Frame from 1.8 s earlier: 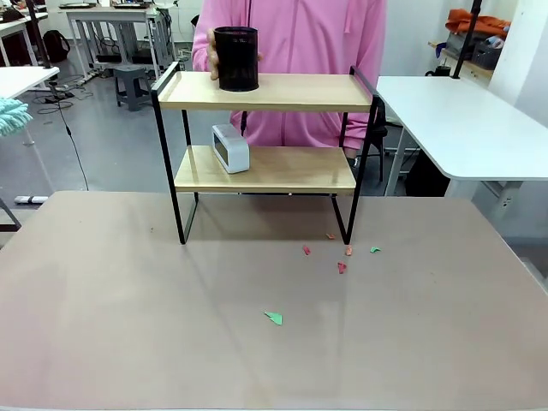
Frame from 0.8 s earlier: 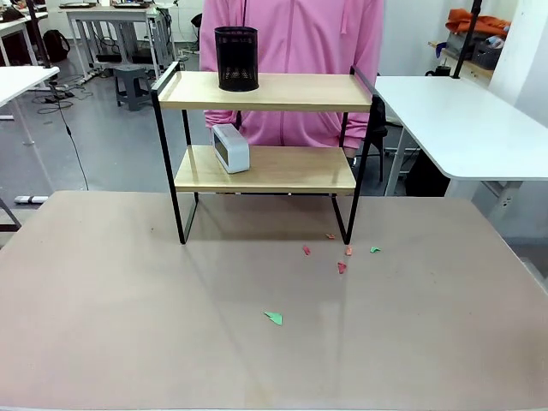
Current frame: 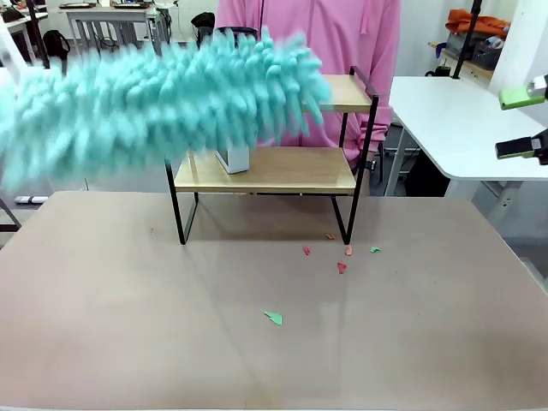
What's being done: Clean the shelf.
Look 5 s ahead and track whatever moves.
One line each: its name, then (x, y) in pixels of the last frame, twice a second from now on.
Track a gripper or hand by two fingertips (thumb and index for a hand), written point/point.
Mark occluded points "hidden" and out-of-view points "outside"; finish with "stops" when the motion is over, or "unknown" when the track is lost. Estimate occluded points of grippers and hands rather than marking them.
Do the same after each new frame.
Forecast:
turquoise microfiber duster: (154, 110) (154, 191) (154, 272) (158, 285) (163, 279) (164, 279) (165, 279) (166, 279) (166, 279) (169, 280) hidden
robot's left gripper: outside outside outside outside outside outside outside outside outside outside outside/(6, 190)
robot's right gripper: (495, 151)/(498, 101) (492, 152)/(495, 102) (393, 192)/(392, 145) (319, 227)/(314, 179) (311, 241)/(306, 192) (282, 305)/(274, 261) (268, 301)/(263, 274) (265, 303)/(260, 281) (260, 301)/(258, 293) (260, 302)/(258, 293) (282, 285)/(281, 277)

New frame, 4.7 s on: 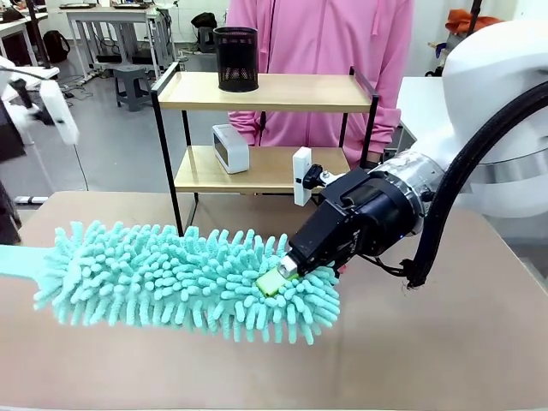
turquoise microfiber duster: (171, 280) hidden hidden hidden (533, 115) (530, 159) (533, 155) (533, 149) (530, 146) (495, 81) (388, 34)
human hand on the right: (359, 197)/(364, 208) (358, 197)/(364, 208) (358, 197)/(363, 208) (358, 197)/(363, 208) (360, 193)/(360, 205) (445, 157)/(426, 171) (540, 129)/(517, 158) (522, 136)/(511, 151) (516, 134)/(506, 146) (453, 106)/(446, 122) (366, 65)/(363, 80)
robot's left gripper: outside/(5, 254) outside outside outside stops
robot's right gripper: (261, 300)/(260, 292) (313, 249)/(314, 240) (473, 70)/(482, 55) outside outside outside outside outside outside outside outside

